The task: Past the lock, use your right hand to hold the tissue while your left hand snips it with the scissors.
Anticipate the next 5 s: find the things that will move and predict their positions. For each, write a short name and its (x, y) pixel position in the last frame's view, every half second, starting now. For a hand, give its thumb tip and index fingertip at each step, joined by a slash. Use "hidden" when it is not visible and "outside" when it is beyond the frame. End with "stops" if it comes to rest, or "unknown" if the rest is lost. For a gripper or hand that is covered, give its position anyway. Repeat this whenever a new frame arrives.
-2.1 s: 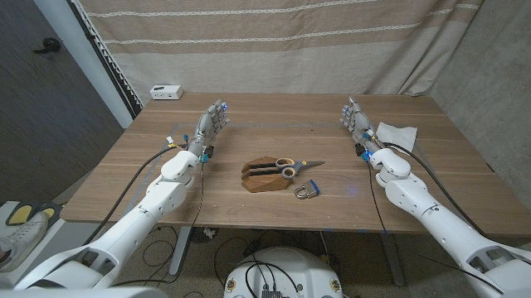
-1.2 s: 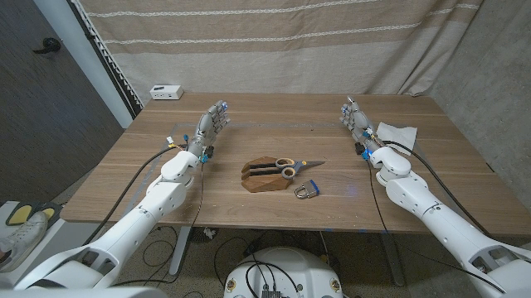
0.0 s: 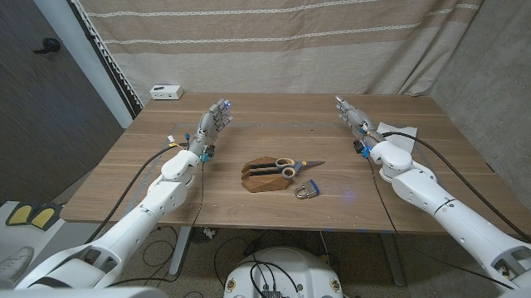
left robot hand: (222, 99)/(228, 103) (226, 99)/(231, 103) (230, 98)/(236, 101) stops
right robot hand: (336, 97)/(337, 105) (330, 101)/(334, 106) (328, 103)/(334, 102) (328, 105)/(333, 101) (328, 108)/(333, 101) (327, 111)/(332, 102) (327, 113)/(332, 103) (326, 116)/(331, 104) (326, 119)/(331, 107) (327, 122)/(330, 109) (327, 125)/(329, 112)

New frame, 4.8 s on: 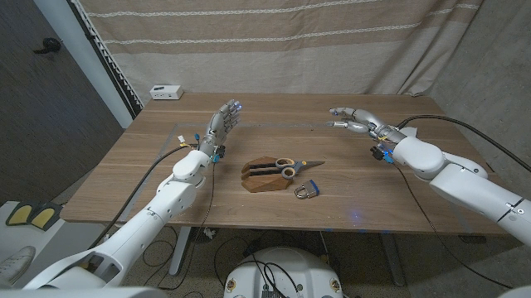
right robot hand: (327, 123)/(329, 111) (327, 127)/(329, 114) (326, 131)/(328, 116) (326, 133)/(329, 118) (325, 137)/(327, 120) (326, 140)/(325, 122) (326, 143)/(324, 124) (326, 145)/(323, 126) (325, 148)/(322, 128) (324, 150)/(320, 130) (322, 152)/(318, 133)

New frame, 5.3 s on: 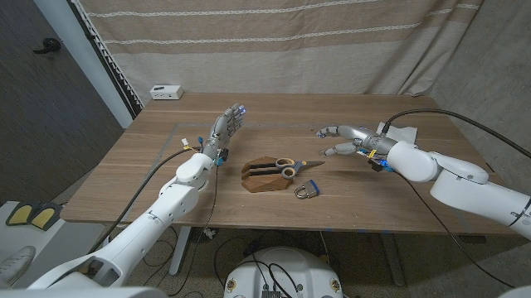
right robot hand: (320, 153)/(317, 134) (317, 156)/(314, 137) (316, 157)/(312, 139) (314, 159)/(309, 141) (312, 162)/(306, 143) (310, 164)/(303, 146) (308, 165)/(301, 147) (307, 166)/(300, 149) (306, 167)/(299, 149) (305, 167)/(297, 150) (303, 168)/(295, 153)

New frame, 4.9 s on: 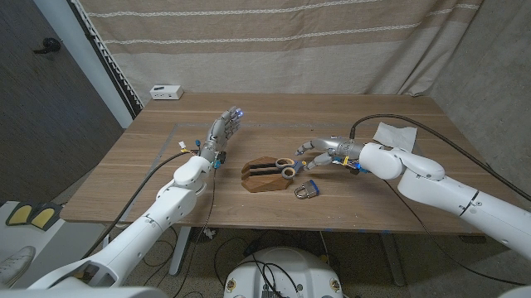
grey and yellow scissors: (297, 166) (297, 166) (297, 166) (297, 166) (297, 167) (298, 168) (299, 166) (300, 160) (302, 155) (304, 152) (306, 152)
right robot hand: (304, 168)/(295, 153) (302, 169)/(294, 155) (301, 169)/(293, 158) (301, 169)/(295, 160) (302, 170)/(297, 161) (303, 171)/(299, 164) (303, 171)/(300, 162) (304, 165)/(301, 156) (308, 159)/(305, 150) (309, 156)/(309, 147) (312, 153)/(310, 144)

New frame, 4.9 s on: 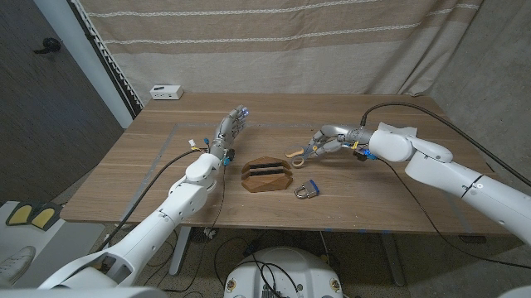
grey and yellow scissors: (306, 152) (307, 150) (304, 148) (304, 147) (303, 145) (305, 141) (307, 136) (307, 132) (305, 130) stops
right robot hand: (312, 154)/(310, 145) (314, 151)/(311, 142) (311, 149)/(309, 141) (310, 148)/(308, 140) (310, 147)/(308, 138) (313, 143)/(311, 135) (316, 138)/(313, 130) (315, 134)/(313, 128) (313, 133)/(311, 126) (311, 131)/(309, 123) (311, 129)/(310, 122)

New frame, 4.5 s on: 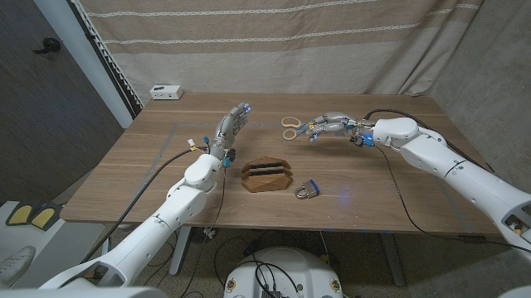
left robot hand: (243, 103)/(249, 105) (247, 104)/(250, 102) (250, 104)/(251, 99) (253, 104)/(252, 96) (255, 104)/(253, 95) (257, 101)/(254, 93) (261, 100)/(253, 91) (264, 103)/(255, 89) (268, 100)/(260, 89) (270, 99)/(264, 84) (271, 99)/(265, 83)

